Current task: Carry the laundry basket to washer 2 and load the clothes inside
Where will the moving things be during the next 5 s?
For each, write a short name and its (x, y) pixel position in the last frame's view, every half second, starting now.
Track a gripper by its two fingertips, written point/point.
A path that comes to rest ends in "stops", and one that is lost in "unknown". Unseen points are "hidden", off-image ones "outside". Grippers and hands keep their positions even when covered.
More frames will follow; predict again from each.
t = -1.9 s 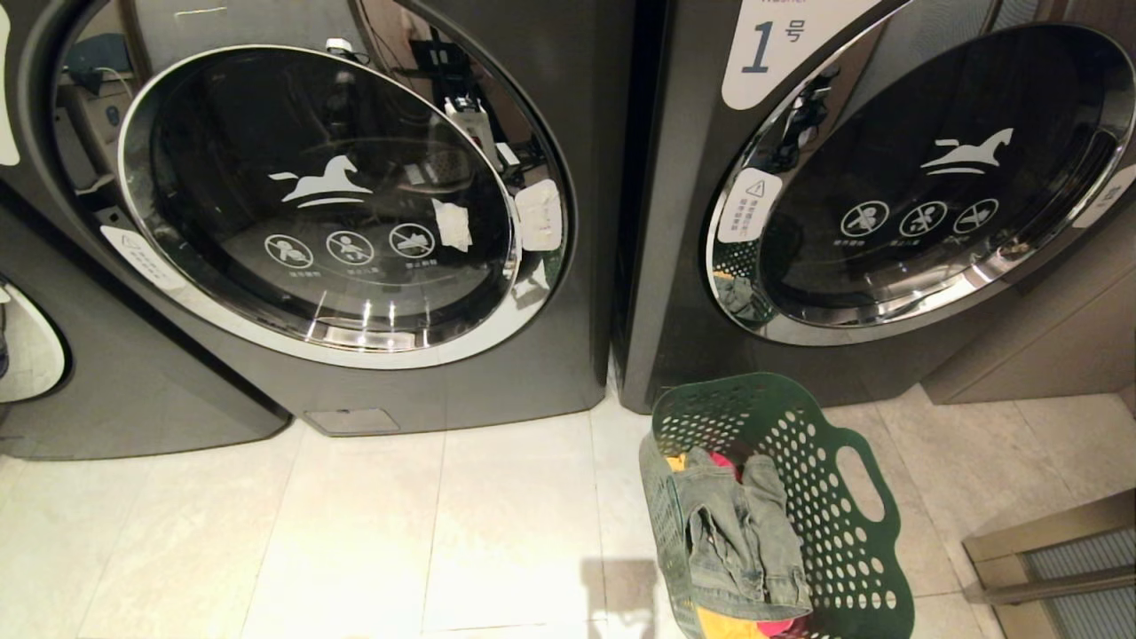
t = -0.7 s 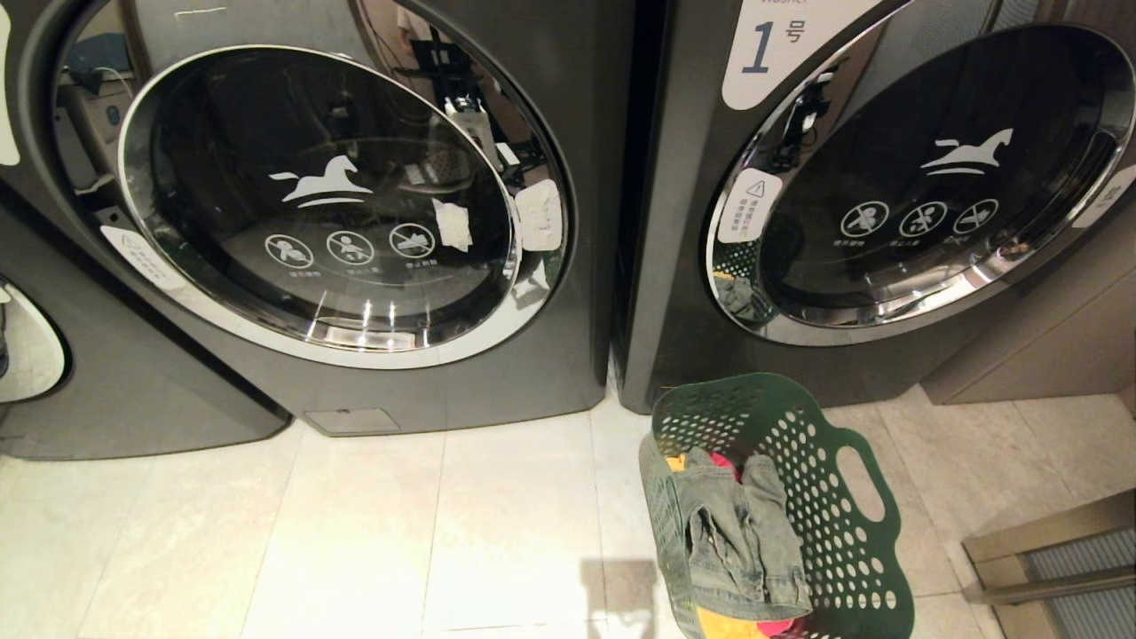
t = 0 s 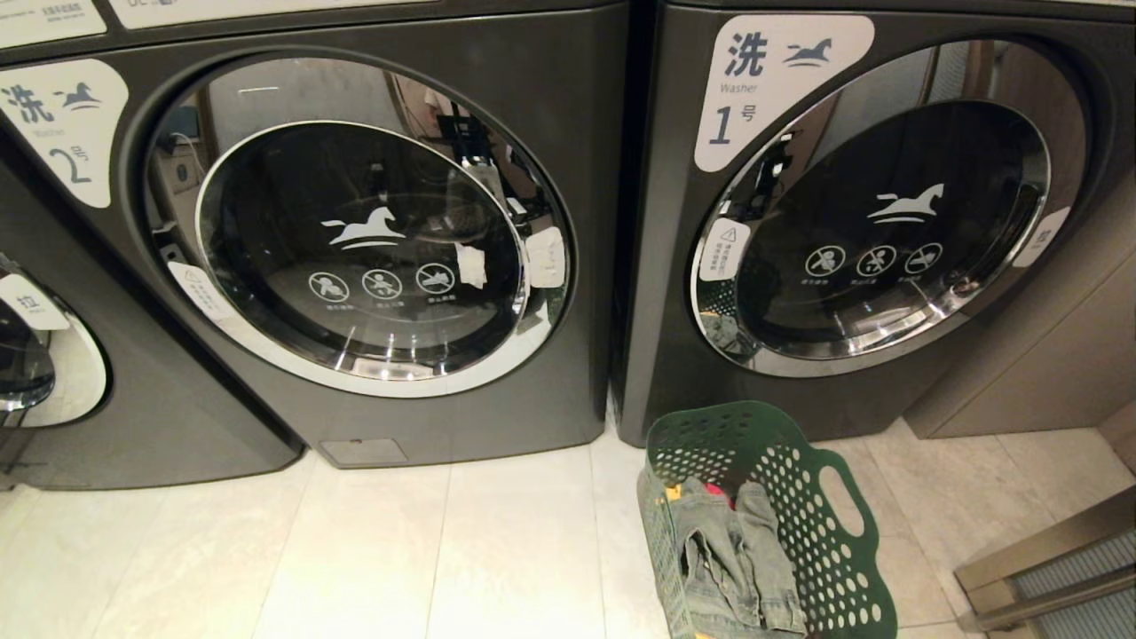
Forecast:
round chrome-rimmed glass washer door: (359, 227) (384, 270) (399, 296) (399, 298) (396, 298) (388, 298) (330, 300) (278, 300) (263, 300) (238, 318) (229, 325)

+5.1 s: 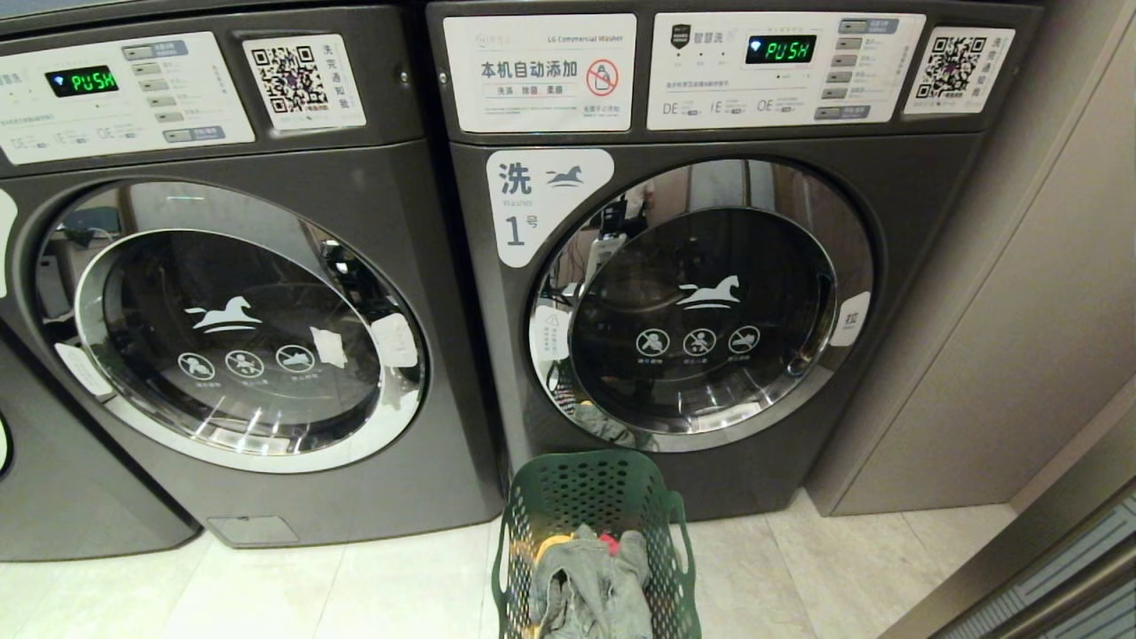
robot's left gripper: outside outside outside (206, 412)/(257, 416) (281, 361)/(327, 376) (315, 352)/(354, 380) (331, 356)/(369, 382) (345, 354)/(382, 378) (355, 343)/(391, 365) (365, 345)/(399, 366) (378, 343)/(411, 363)

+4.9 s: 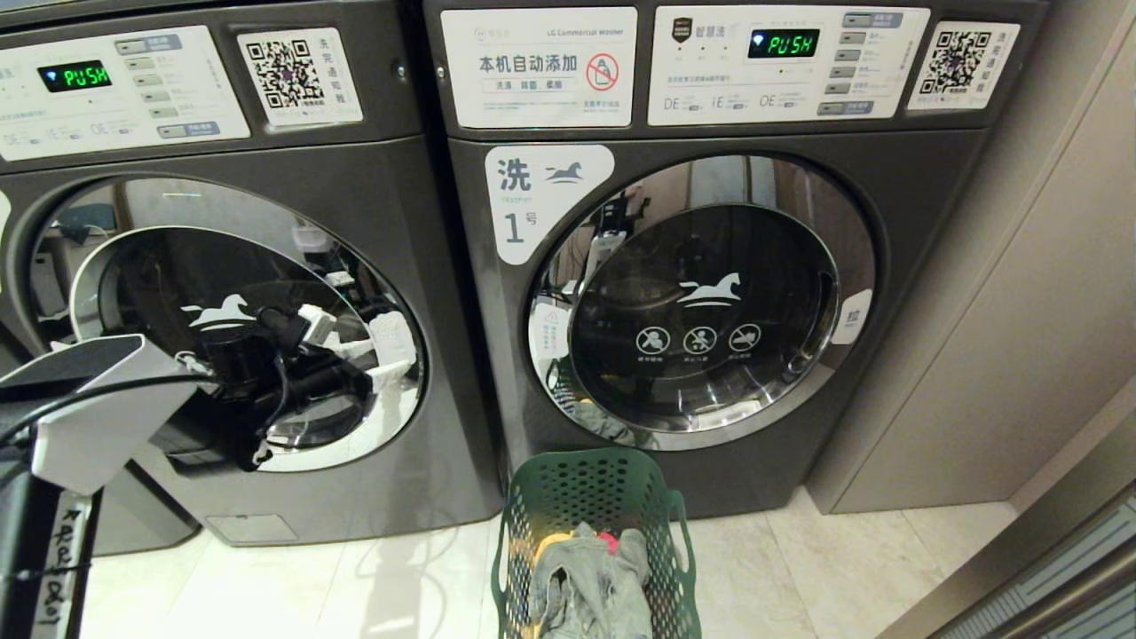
robot's left gripper: (374, 345)/(408, 366) (387, 344)/(418, 364) (395, 345)/(421, 362) (391, 344)/(415, 362) (397, 344)/(416, 368) (399, 358)/(413, 386) (399, 360)/(412, 390) (410, 355)/(426, 385) (418, 354)/(433, 383) (424, 349)/(438, 381) (427, 365)/(436, 400)

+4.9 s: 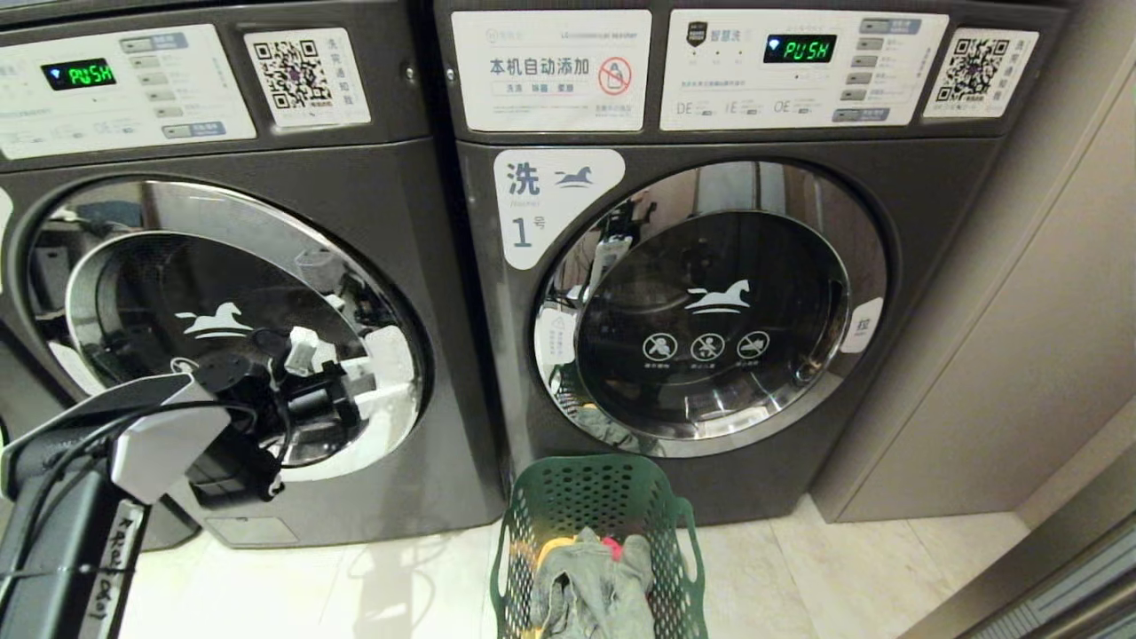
round chrome-rimmed glass washer door: (224, 330) (224, 331) (219, 333) (217, 334) (207, 346) (178, 381) (115, 453) (74, 483) (42, 501) (33, 487) (25, 474)
robot's left gripper: (427, 363)/(436, 399) (426, 366)/(436, 399) (378, 364)/(390, 395) (327, 363)/(343, 390) (234, 337)/(255, 362) outside outside outside outside outside outside

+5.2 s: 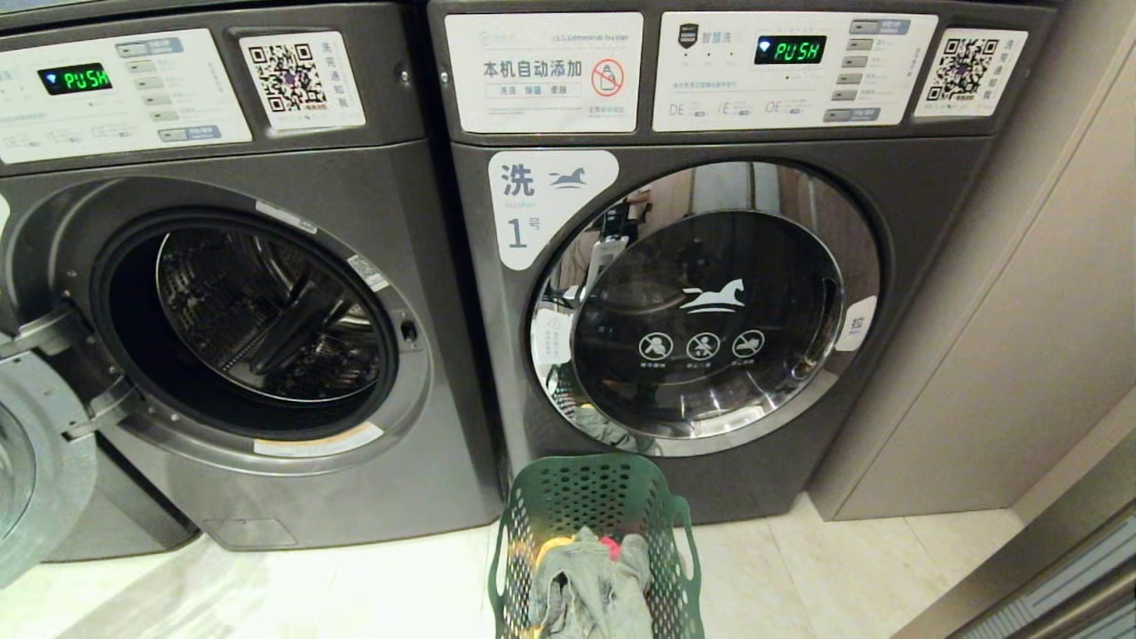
round chrome-rimmed glass washer door: (21, 469) (24, 474) (27, 478) (30, 472) (33, 466) (45, 459) (69, 459) (95, 460) (118, 456) (133, 452) (122, 448)
robot's left gripper: outside (19, 462)/(25, 461) outside outside stops

